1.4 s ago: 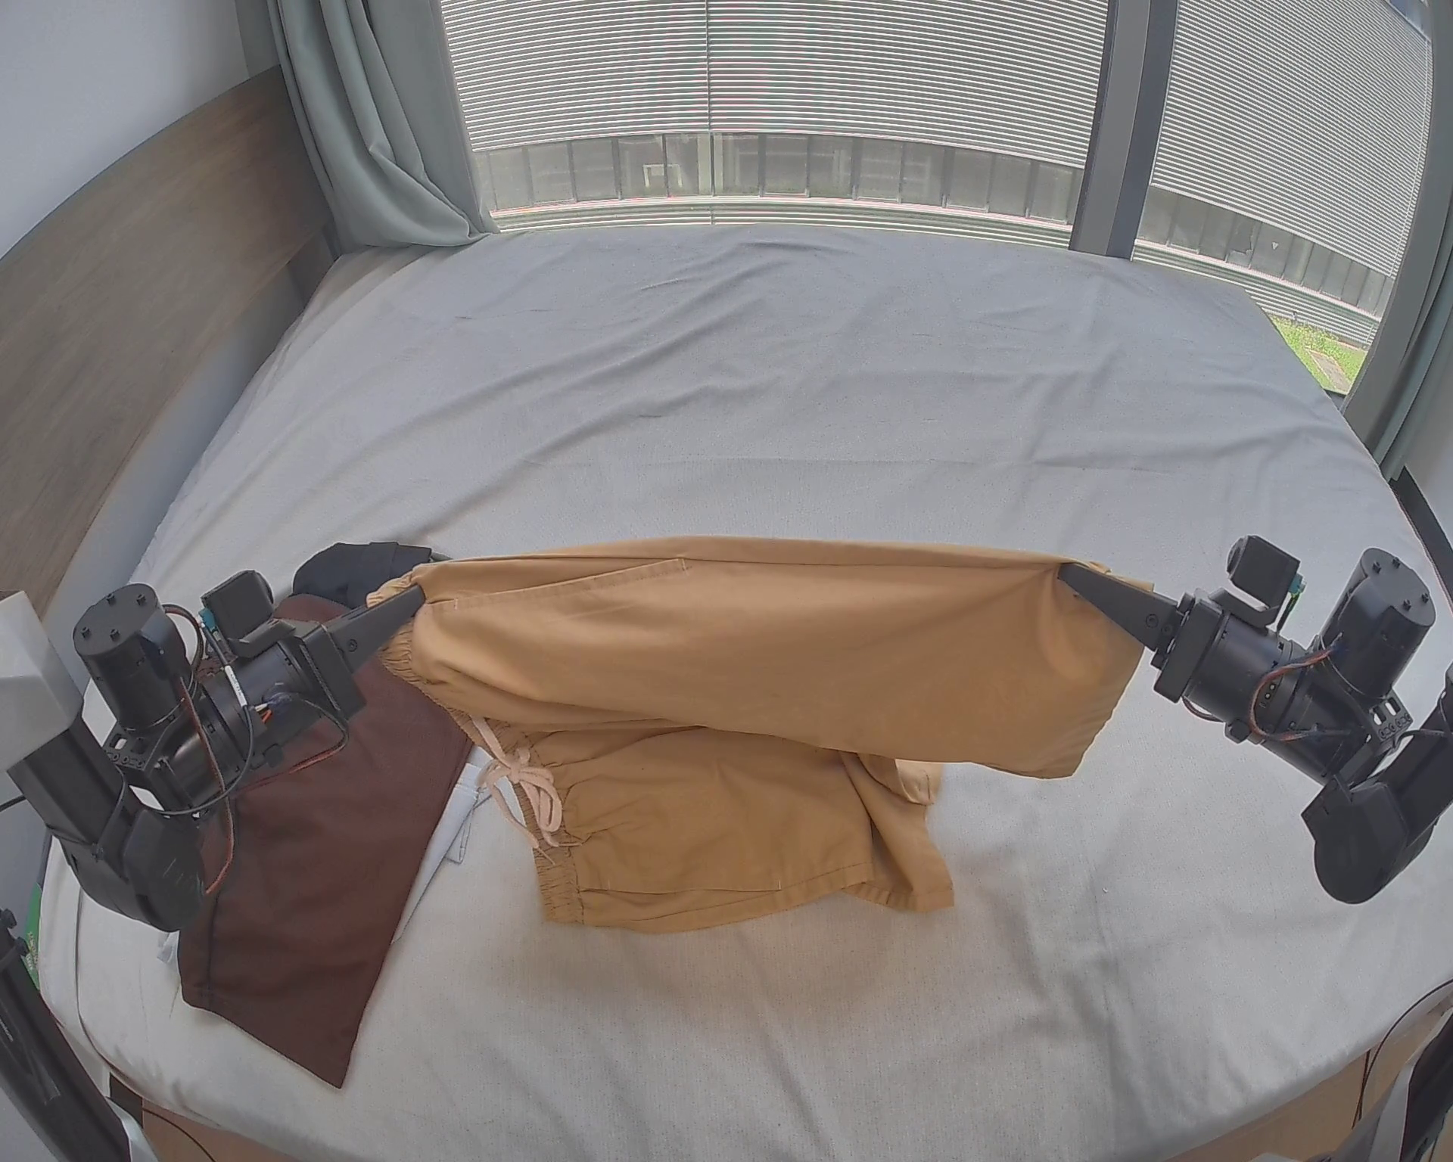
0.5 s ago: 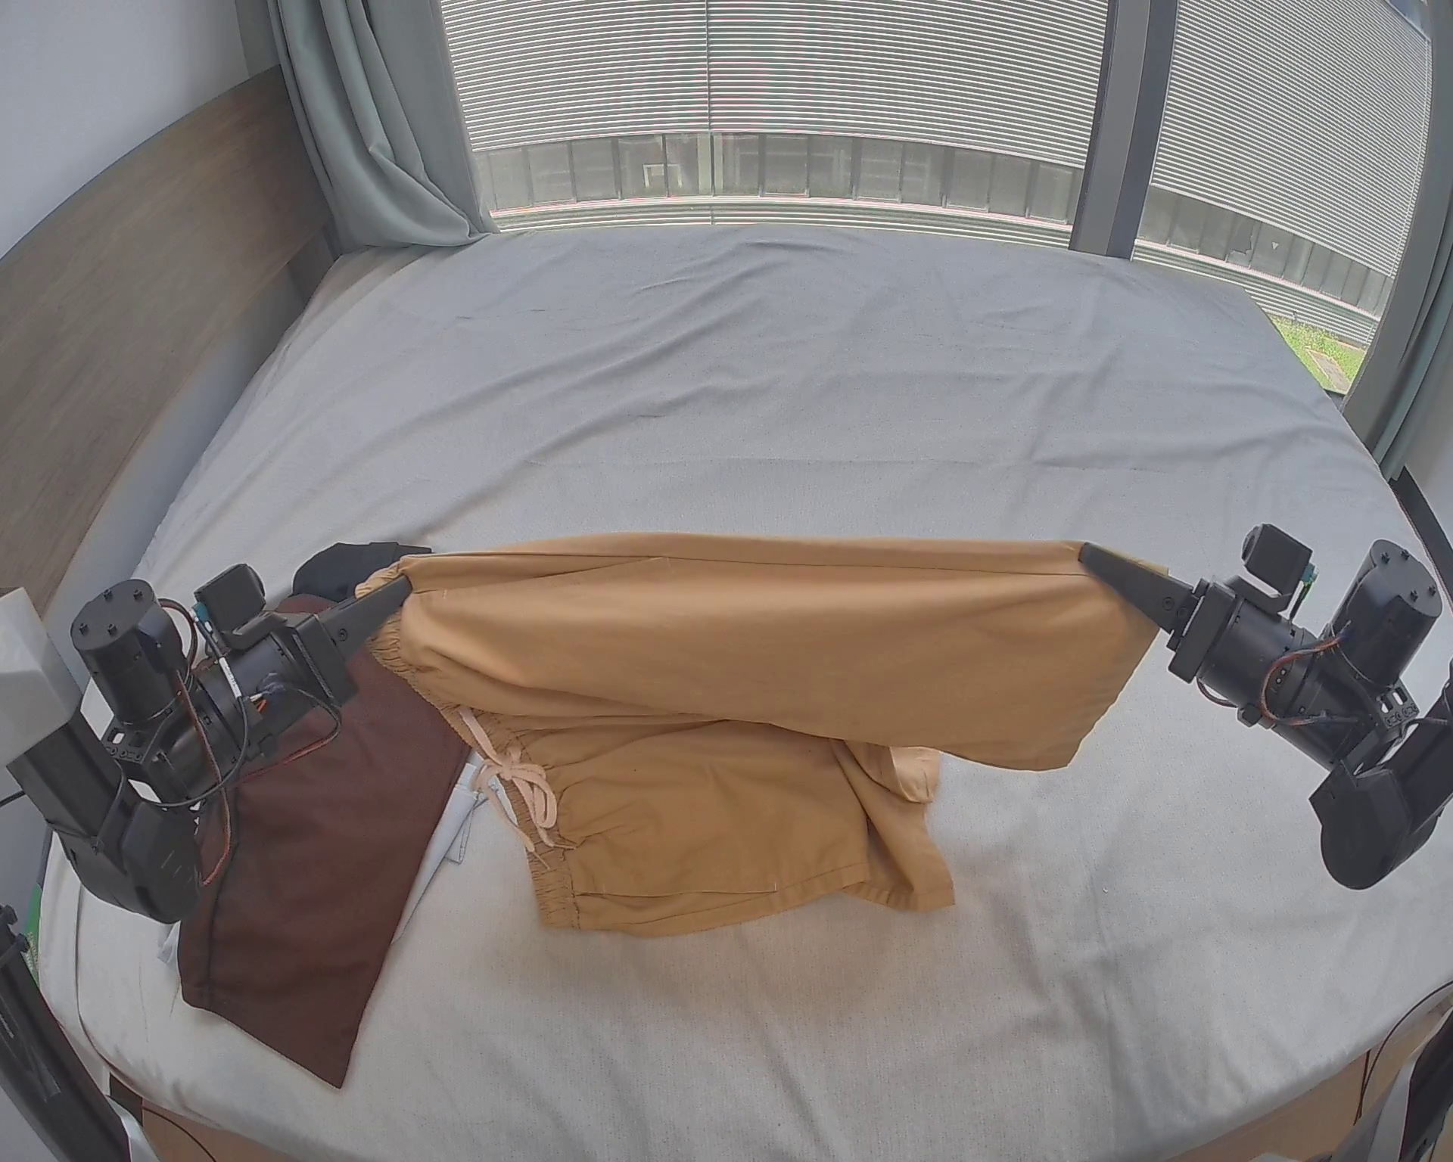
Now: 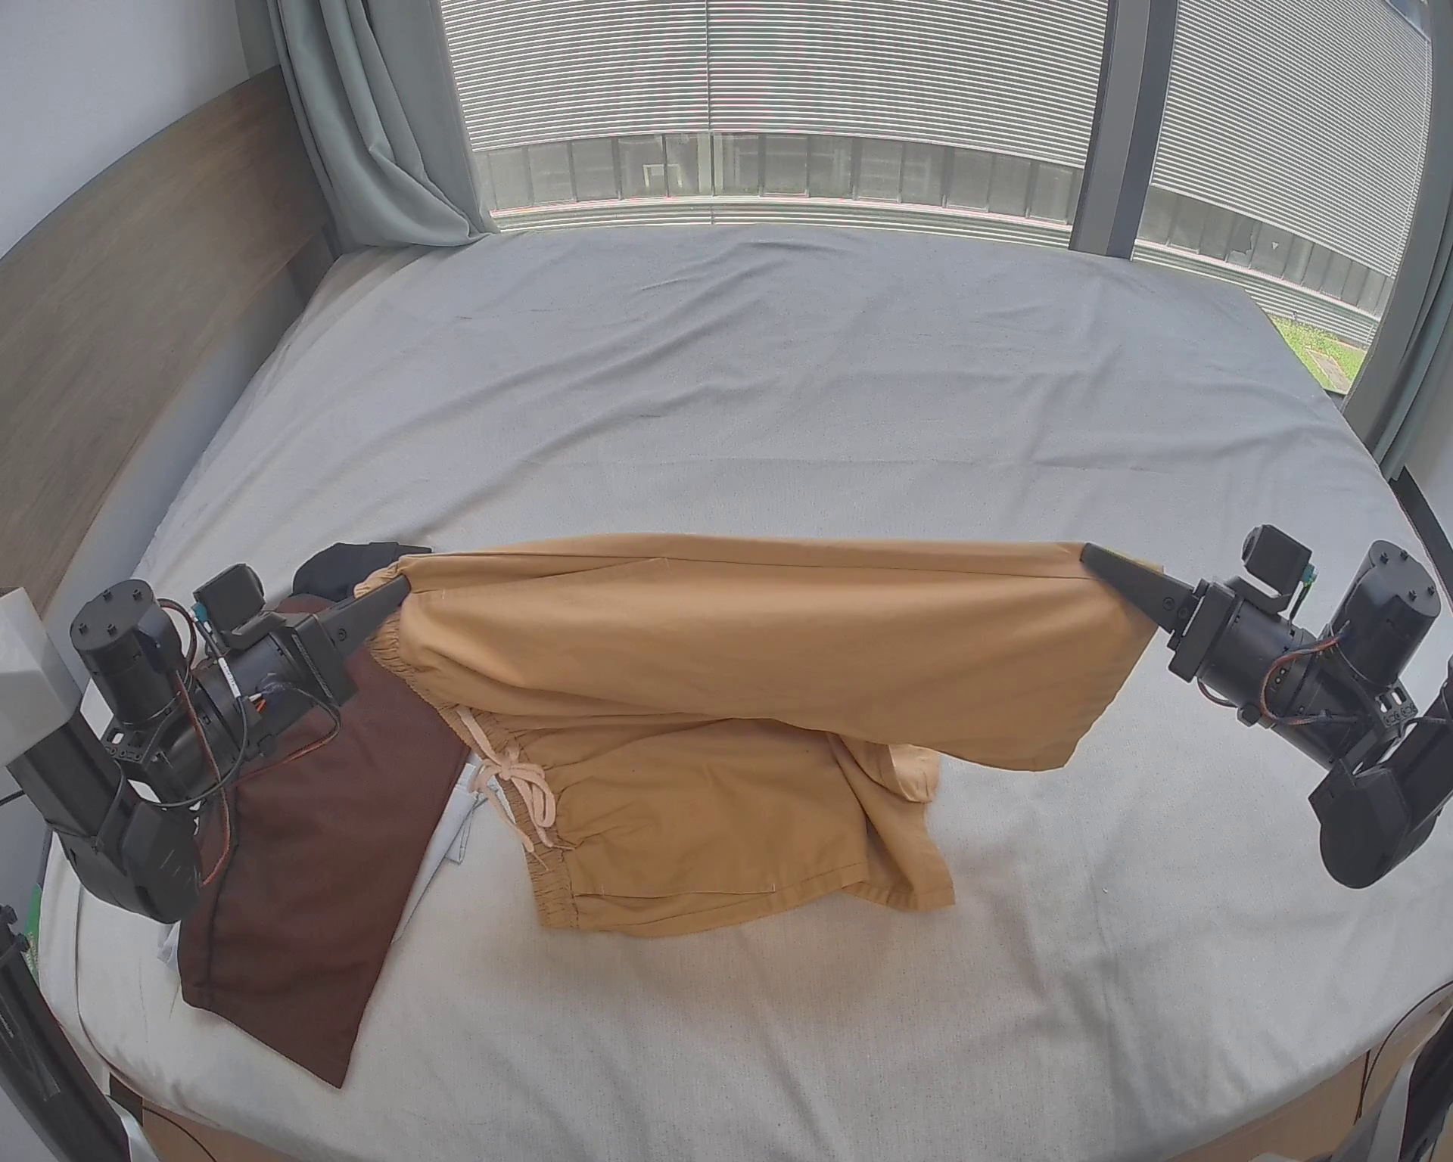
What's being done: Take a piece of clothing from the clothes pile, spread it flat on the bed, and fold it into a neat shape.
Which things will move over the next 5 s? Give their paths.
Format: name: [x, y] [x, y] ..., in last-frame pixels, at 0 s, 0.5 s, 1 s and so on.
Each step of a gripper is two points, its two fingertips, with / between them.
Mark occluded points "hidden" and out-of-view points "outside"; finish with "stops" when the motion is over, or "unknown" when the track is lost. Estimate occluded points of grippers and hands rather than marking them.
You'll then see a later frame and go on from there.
tan drawstring shorts: [754, 706] [753, 699] [752, 692] [749, 685] [746, 679] [743, 672] [742, 667] [742, 663] [739, 657] [731, 676] [720, 703]
robot's left gripper: [398, 587]/[401, 587] [402, 583]/[405, 583] [409, 578]/[412, 578] [428, 559]/[432, 558] [438, 544]/[442, 543] [444, 543]/[447, 542] [452, 540]/[455, 539] [458, 538]/[461, 536] [457, 534]/[460, 532] [461, 541]/[464, 540] [450, 557]/[490, 530]
robot's right gripper: [1091, 547]/[1092, 547] [1078, 547]/[1080, 547] [1055, 507]/[1056, 507] [1038, 490]/[1040, 491] [1019, 476]/[1021, 477] [999, 457]/[1001, 458] [980, 446]/[982, 446] [962, 444]/[964, 444] [944, 435]/[946, 436] [920, 462]/[922, 463] [895, 495]/[928, 505]

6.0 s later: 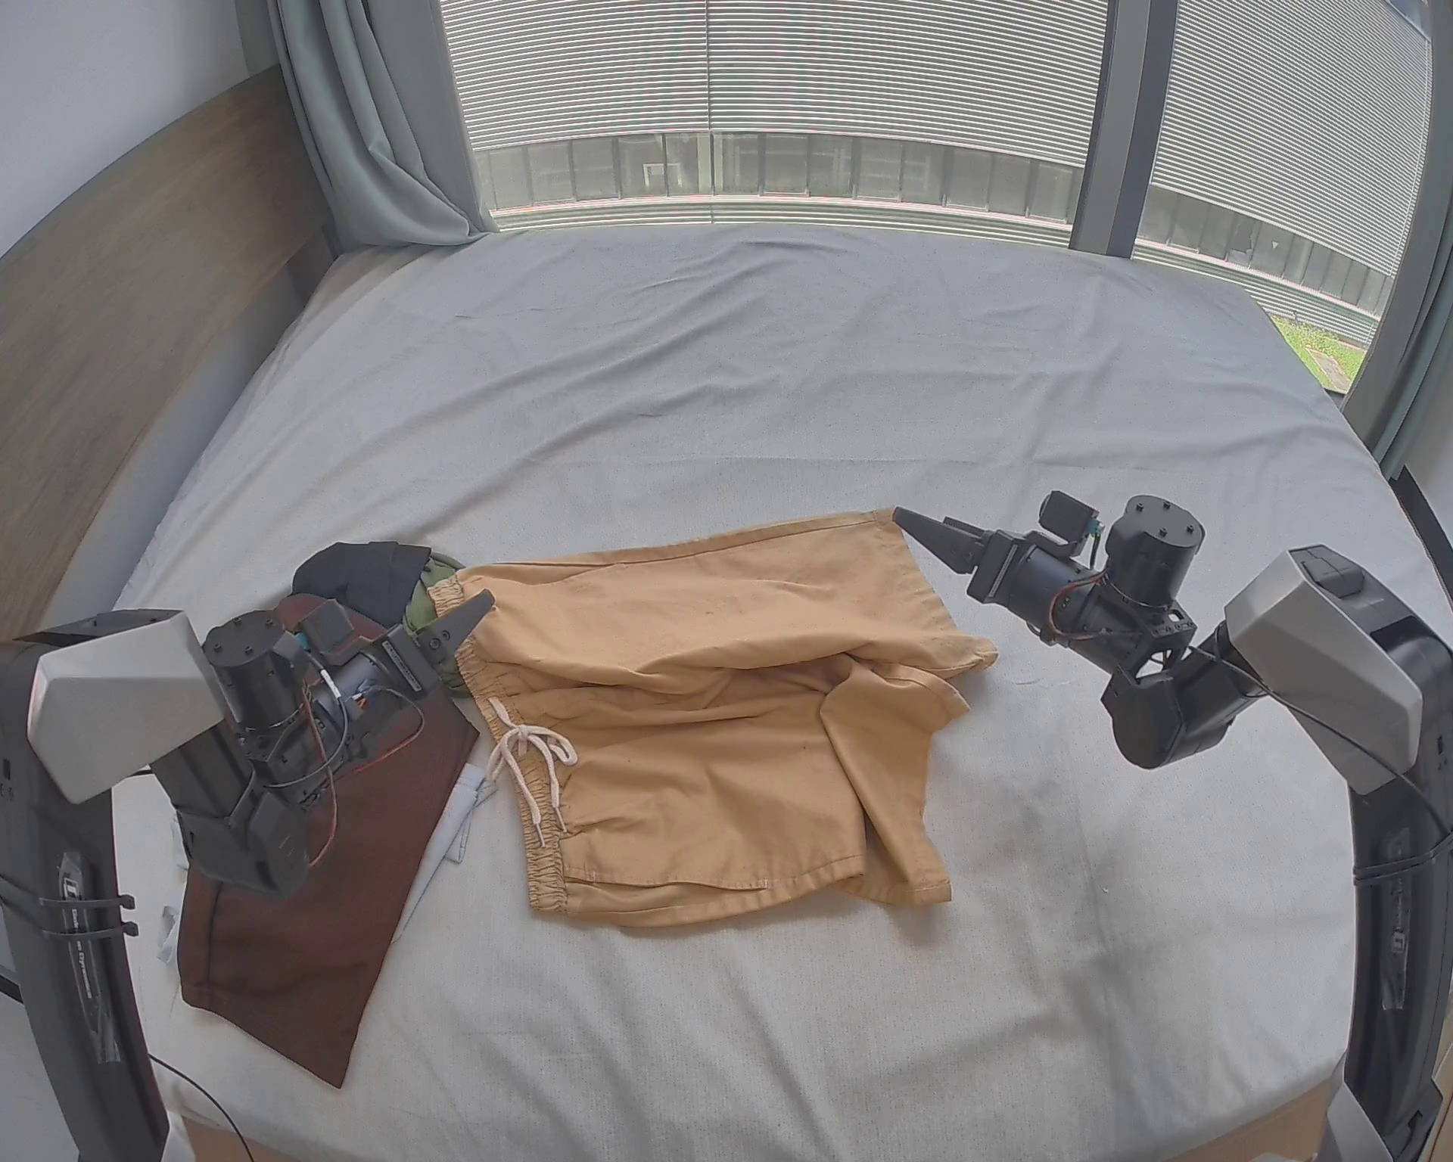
robot's left gripper: [435, 631]/[488, 602] [415, 655]/[467, 631] [411, 652]/[464, 643] [415, 656]/[467, 650] [427, 685]/[484, 691] [433, 706]/[490, 713] [437, 709]/[492, 717] stops
robot's right gripper: [899, 513]/[946, 521] [922, 563]/[968, 568] [974, 583]/[1018, 587] [965, 621]/[1020, 611] [948, 672]/[1004, 661] [940, 695]/[996, 687] [926, 705]/[982, 696] [904, 713]/[960, 701] [948, 705]/[951, 704] [993, 677]/[996, 677] [993, 672]/[996, 672]

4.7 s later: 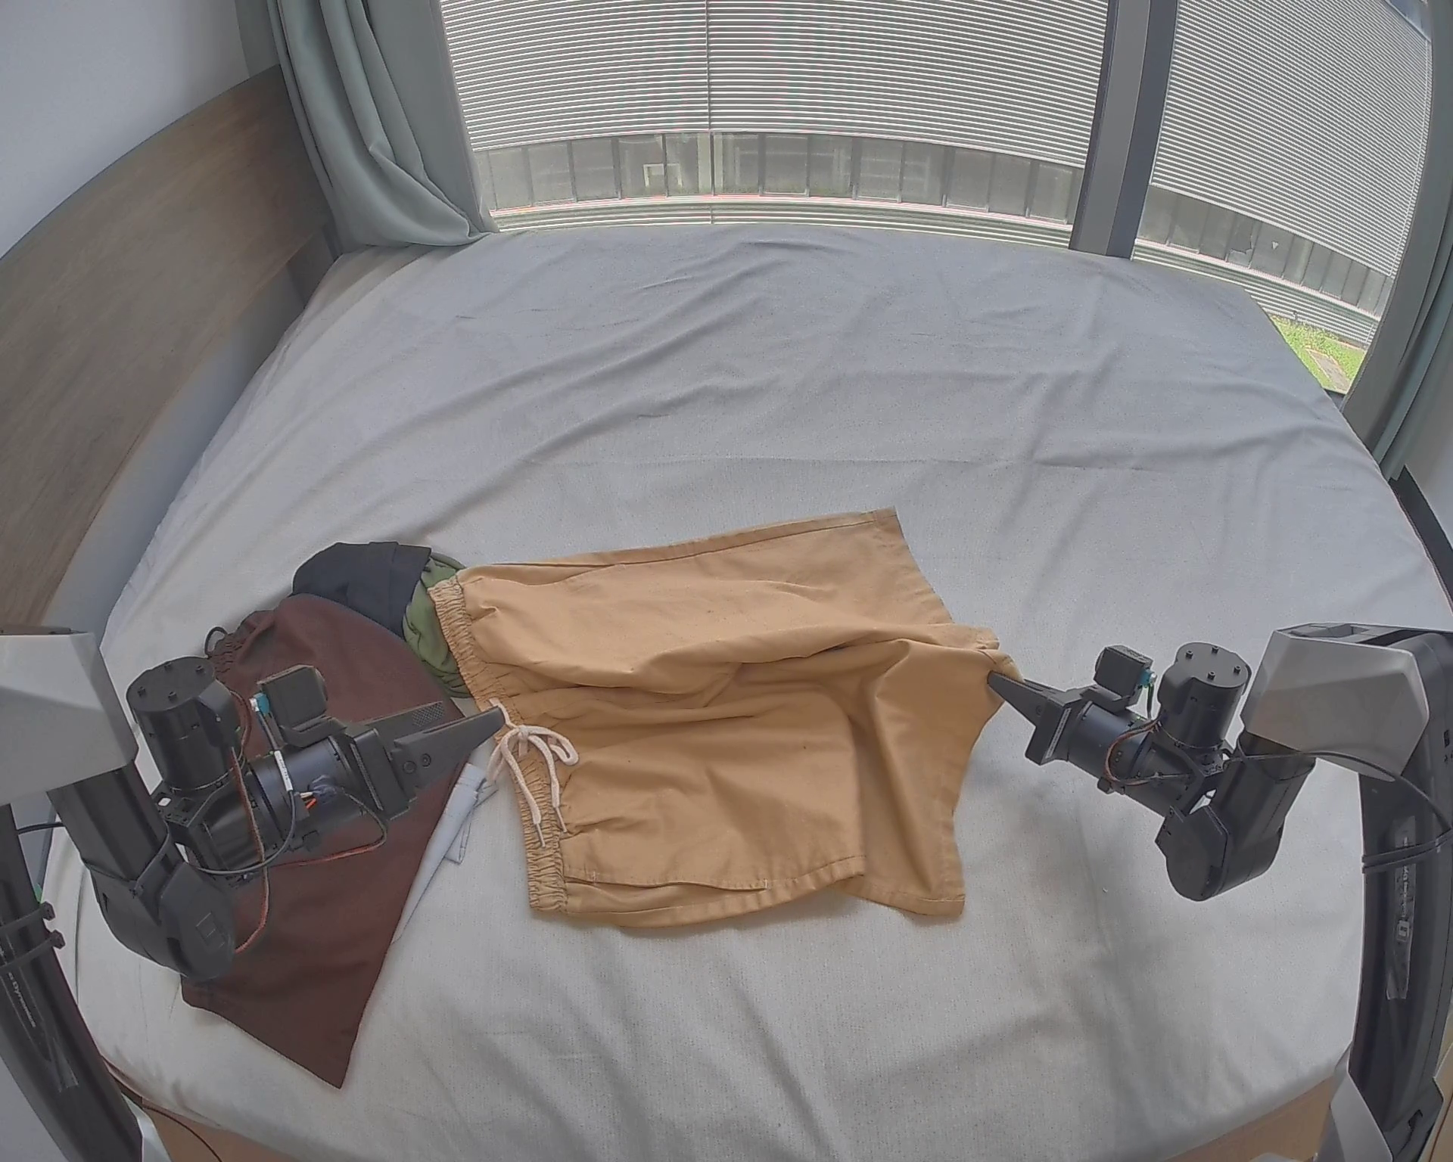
robot's left gripper: [443, 711]/[499, 719] [443, 714]/[499, 723] [444, 720]/[499, 729] [455, 767]/[502, 782] [472, 819]/[523, 839] [498, 856]/[557, 871] [521, 876]/[582, 888] [543, 881]/[605, 886] [573, 890]/[585, 891] stops
robot's right gripper: [993, 674]/[995, 673] [990, 675]/[996, 674] [977, 687]/[1034, 677] [950, 783]/[1008, 767] [940, 789]/[999, 771] [941, 782]/[1000, 764] [943, 777]/[1001, 759] [944, 772]/[1003, 755] [944, 780]/[1002, 762] [942, 857]/[992, 829] [927, 897]/[976, 873]

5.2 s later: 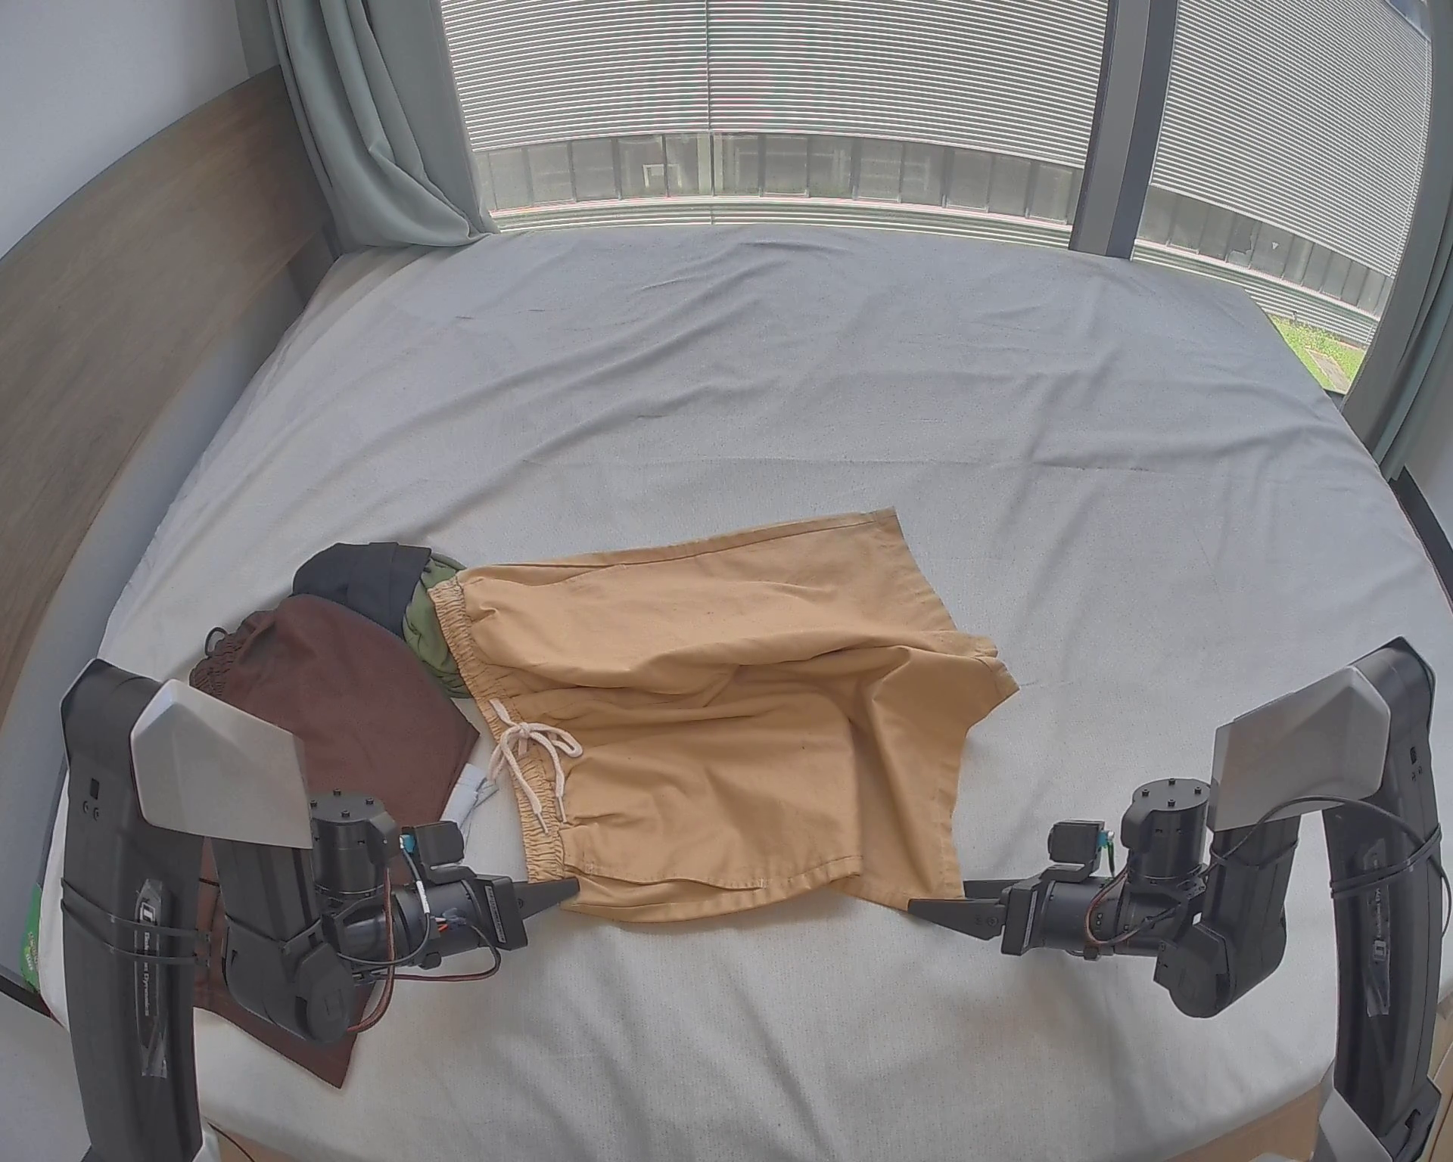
tan drawstring shorts: [724, 710] [724, 710] [724, 710] [722, 710] [722, 714] [725, 746] [728, 777] [731, 786] stops
robot's left gripper: [571, 886]/[576, 886] [571, 885]/[576, 886] [571, 885]/[576, 885] [571, 884]/[576, 884] [554, 880]/[559, 881] [486, 905]/[491, 906] [468, 959]/[472, 961] [459, 974]/[467, 978] [447, 975]/[501, 996] [452, 971]/[502, 989] [475, 979]/[479, 980]
robot's right gripper: [912, 906]/[960, 889] [885, 916]/[933, 904] [895, 893]/[943, 880] [919, 883]/[925, 881] [948, 881]/[950, 880] [1004, 910]/[1007, 909] [1030, 931]/[1032, 929] [1032, 939]/[1038, 936] [1004, 955]/[1057, 923] [1003, 954]/[1056, 923] [995, 967]/[1047, 935]

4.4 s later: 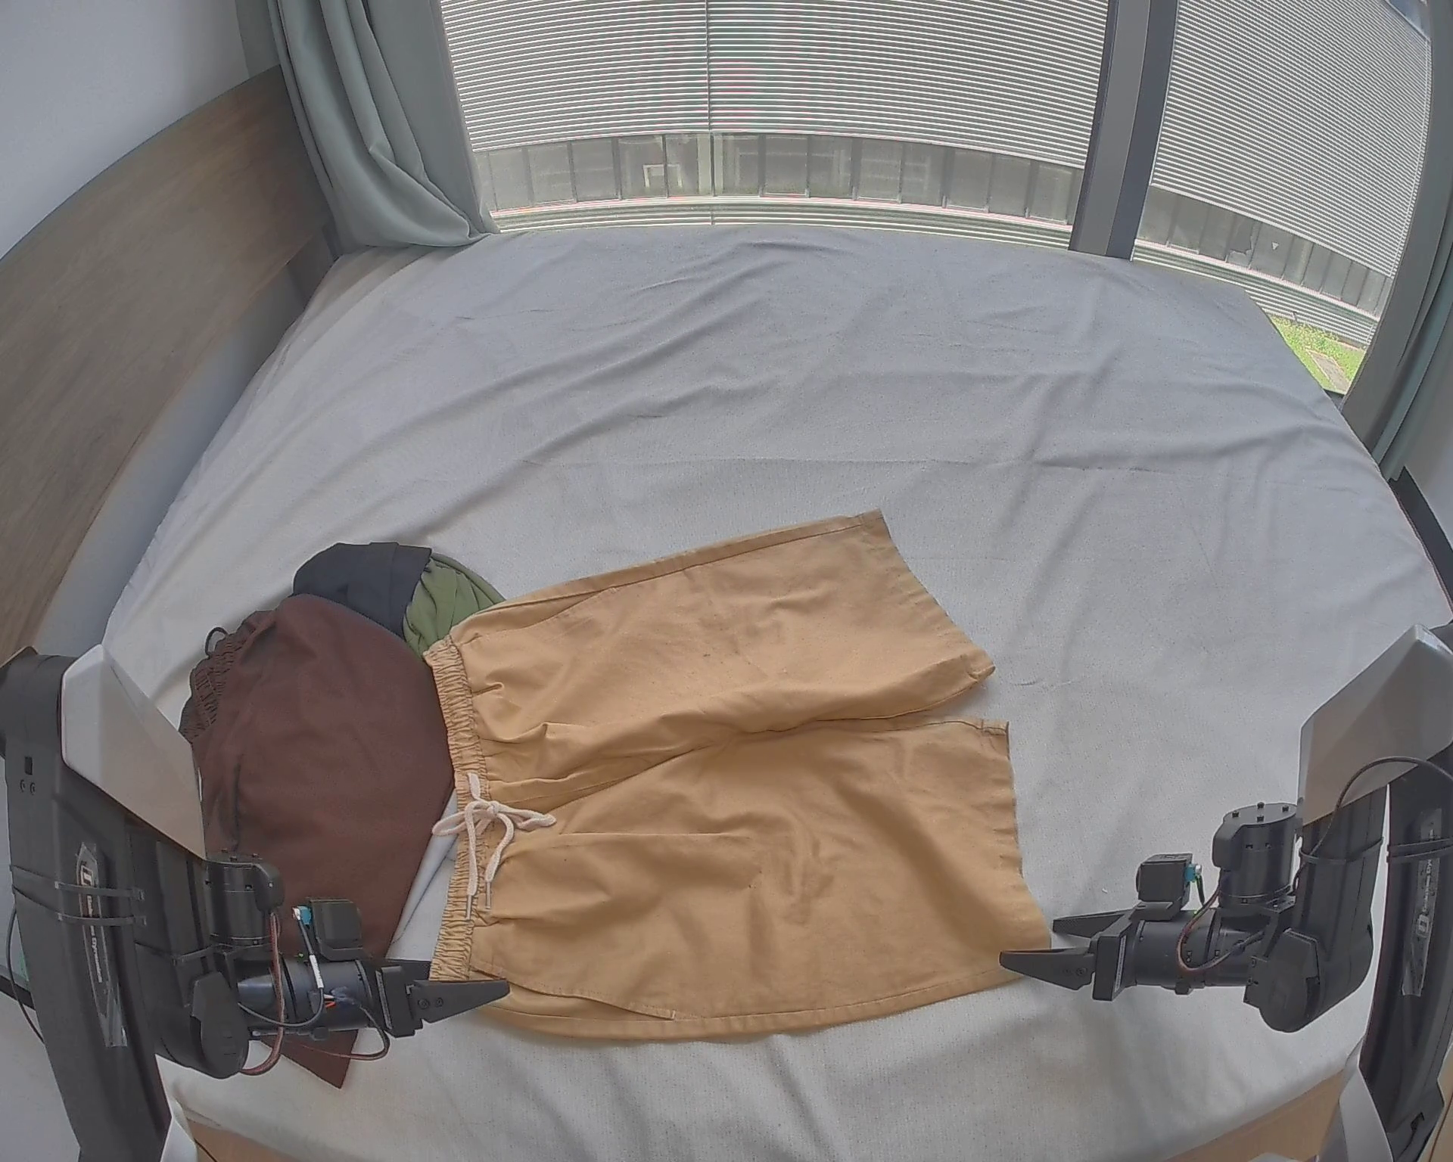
tan drawstring shorts: [733, 790] [733, 790] [734, 792] [734, 797] [735, 803] [736, 806] [736, 799] [738, 785] [739, 774] [740, 767] [738, 756]
robot's left gripper: [450, 971]/[504, 990] [474, 979]/[478, 980] [475, 979]/[479, 981] [474, 981]/[478, 983] [466, 1005]/[471, 1007] [463, 1002]/[466, 1005] [465, 968]/[469, 971] [477, 900]/[481, 902] [484, 850]/[488, 852] [480, 843]/[484, 845] [480, 837]/[484, 839]
robot's right gripper: [1004, 955]/[1056, 923] [996, 965]/[1048, 932] [989, 966]/[1037, 935] [1016, 956]/[1019, 954] [1030, 980]/[1033, 978] [1033, 980]/[1036, 978] [1029, 925]/[1032, 922] [1029, 902]/[1032, 899] [1031, 889]/[1033, 886] [1032, 881]/[1034, 878] [1039, 834]/[1042, 832]

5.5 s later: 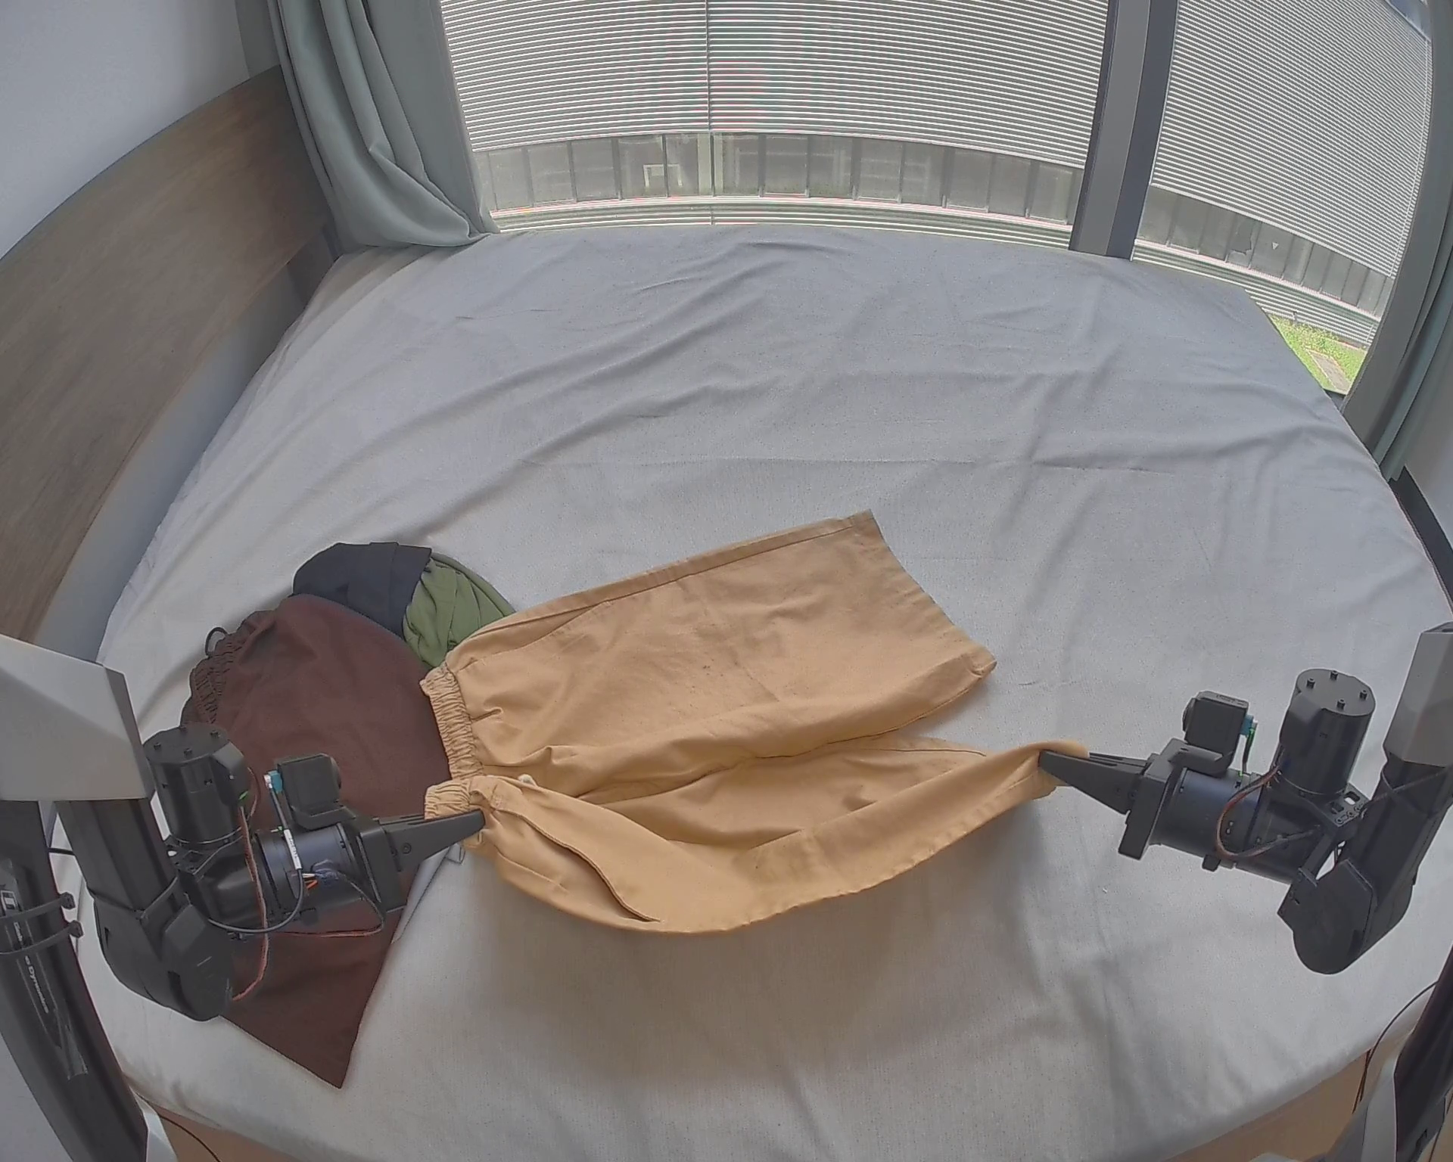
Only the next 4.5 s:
tan drawstring shorts: [731, 729] [727, 710] [726, 691] [728, 682] [734, 674] [736, 663] [733, 657] [732, 650] [726, 648] [711, 665]
robot's left gripper: [475, 818]/[479, 821] [470, 806]/[474, 807] [463, 781]/[466, 782] [456, 753]/[460, 753] [447, 724]/[451, 724] [438, 701]/[442, 699] [439, 685]/[443, 683] [435, 671]/[439, 669] [435, 661]/[439, 659] [419, 685]/[466, 652]
robot's right gripper: [1044, 755]/[1046, 753] [1042, 703]/[1045, 701] [1036, 638]/[1038, 637] [1016, 578]/[1018, 577] [987, 532]/[989, 532] [967, 487]/[969, 488] [952, 485]/[954, 486] [931, 474]/[933, 475] [908, 469]/[910, 470] [888, 461]/[926, 474]

